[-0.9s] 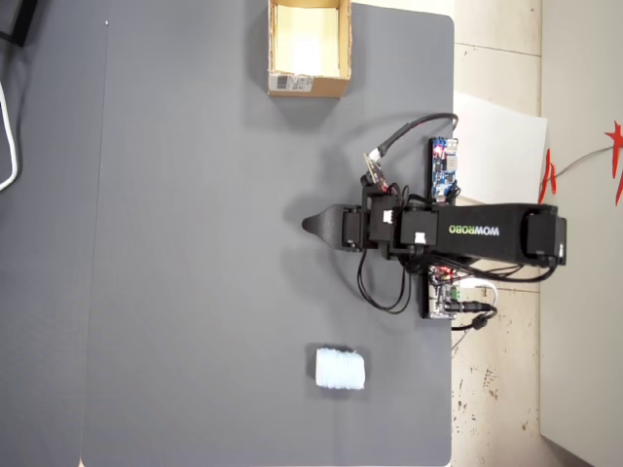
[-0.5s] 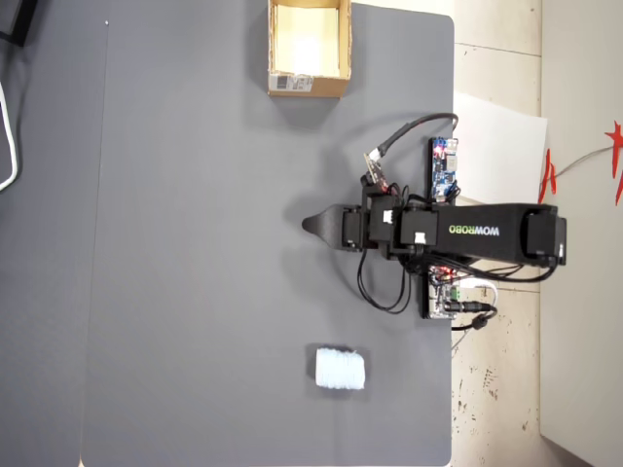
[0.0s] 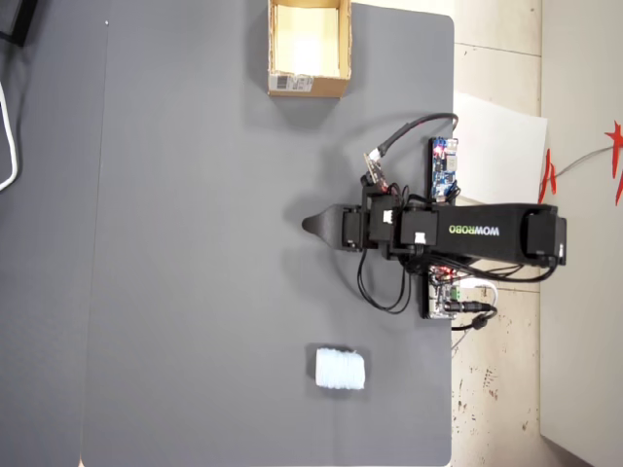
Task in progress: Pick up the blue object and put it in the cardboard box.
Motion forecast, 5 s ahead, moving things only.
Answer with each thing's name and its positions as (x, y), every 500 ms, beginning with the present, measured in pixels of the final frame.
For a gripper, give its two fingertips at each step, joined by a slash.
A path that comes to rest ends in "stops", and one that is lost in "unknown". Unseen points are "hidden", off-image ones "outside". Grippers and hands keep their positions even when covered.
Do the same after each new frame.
light blue yarn spool: (340, 369) (340, 369) (340, 369) (340, 369) (340, 369) (340, 369) (340, 369) (340, 369) (340, 369) (335, 364) (317, 339)
black robot gripper: (303, 225)/(309, 226) (303, 225)/(309, 226) (303, 225)/(309, 226) (303, 233)/(309, 233) (305, 273)/(312, 270) (308, 313)/(315, 308) (314, 351)/(321, 339) (335, 382)/(337, 343) (342, 398)/(344, 348) (331, 385)/(339, 346) (304, 356)/(322, 328)

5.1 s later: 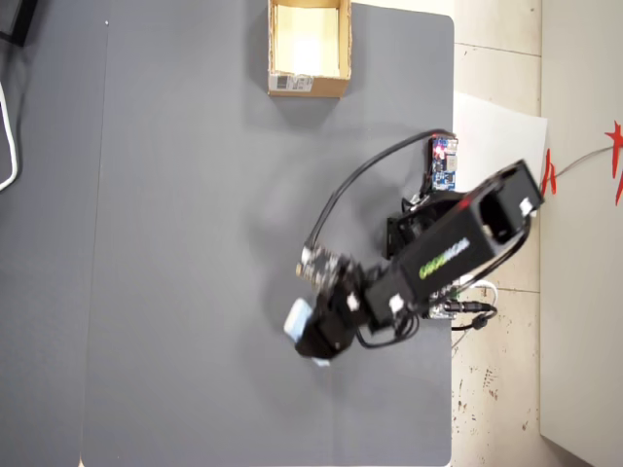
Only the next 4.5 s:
light blue yarn spool: (312, 333) (287, 250) (298, 122) (322, 56) (313, 39) (310, 40) (315, 53) stops
black robot gripper: (298, 350)/(317, 324) (272, 251)/(297, 250) (288, 103)/(304, 131) (319, 28)/(324, 73) (315, 10)/(319, 57) (305, 21)/(313, 69) (288, 86)/(307, 122) (288, 172)/(311, 186) (299, 219)/(308, 221) (301, 223)/(308, 224)

